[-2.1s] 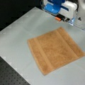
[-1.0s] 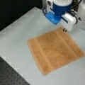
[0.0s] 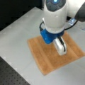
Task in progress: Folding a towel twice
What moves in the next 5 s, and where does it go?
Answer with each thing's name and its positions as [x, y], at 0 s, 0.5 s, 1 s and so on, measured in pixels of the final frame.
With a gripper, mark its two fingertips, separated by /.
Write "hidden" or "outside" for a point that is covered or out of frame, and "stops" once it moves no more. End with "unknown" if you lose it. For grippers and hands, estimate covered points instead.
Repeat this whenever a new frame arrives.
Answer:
gripper: [52, 39]/[58, 50] [52, 43]/[56, 55] [50, 54]/[54, 67] [46, 60]/[48, 73] [46, 63]/[46, 77] [45, 65]/[46, 78] [44, 66]/[45, 79] [44, 67]/[45, 79] [45, 66]/[46, 79] [45, 66]/[46, 79] [44, 67]/[45, 79]

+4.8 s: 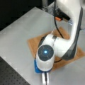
brown towel: [55, 50] [55, 50] [55, 50] [55, 50] [55, 50] [55, 49] [55, 48] [56, 48] [57, 47] [58, 47] [59, 46]
gripper: [44, 67]/[45, 79] [45, 67]/[46, 79] [45, 67]/[46, 79] [45, 72]/[45, 76] [45, 73]/[45, 74] [44, 66]/[44, 67] [44, 63]/[44, 64] [50, 62]/[50, 63] [57, 58]/[57, 58] [59, 56]/[59, 57] [64, 57]/[64, 58]

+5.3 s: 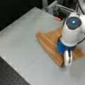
brown towel: [60, 46] [61, 46] [63, 45] [65, 45] [66, 45] stops
gripper: [66, 56]/[66, 57] [69, 56]/[69, 56] [77, 53]/[77, 53] [81, 50]/[81, 50] [84, 50]/[84, 51] outside outside [84, 46]/outside outside [79, 41]/[80, 51] [70, 49]/[70, 61]

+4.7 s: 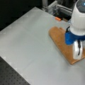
gripper: [75, 44]/[75, 55] [69, 52]/[69, 64] [72, 54]/[73, 66] [71, 54]/[71, 66] [70, 56]/[70, 68] [72, 57]/[73, 68] [71, 57]/[72, 68] [71, 57]/[72, 68] [72, 57]/[73, 69] [72, 59]/[73, 68] [72, 60]/[72, 64]

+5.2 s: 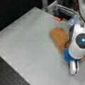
brown towel: [67, 45] [67, 43] [65, 42] [62, 41] [59, 41] [58, 40] [57, 39] [56, 37] [56, 36] [55, 35] [55, 35]
gripper: [72, 62]/[72, 63] [73, 57]/[73, 58] [69, 48]/[70, 49] [57, 40]/[58, 41] [54, 37]/[55, 38] [55, 37]/[56, 37] [53, 33]/[54, 34] [51, 33]/[52, 33] [51, 33]/[52, 34] [50, 32]/[50, 32] [49, 32]/[50, 33]

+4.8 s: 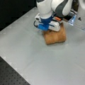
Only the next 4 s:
gripper: [49, 32]/[50, 32] [49, 33]/[49, 33] [46, 33]/[50, 34] [43, 31]/[51, 34] [41, 30]/[49, 33] [40, 26]/[48, 30] [41, 22]/[50, 26] [44, 19]/[54, 23] [49, 20]/[59, 26]

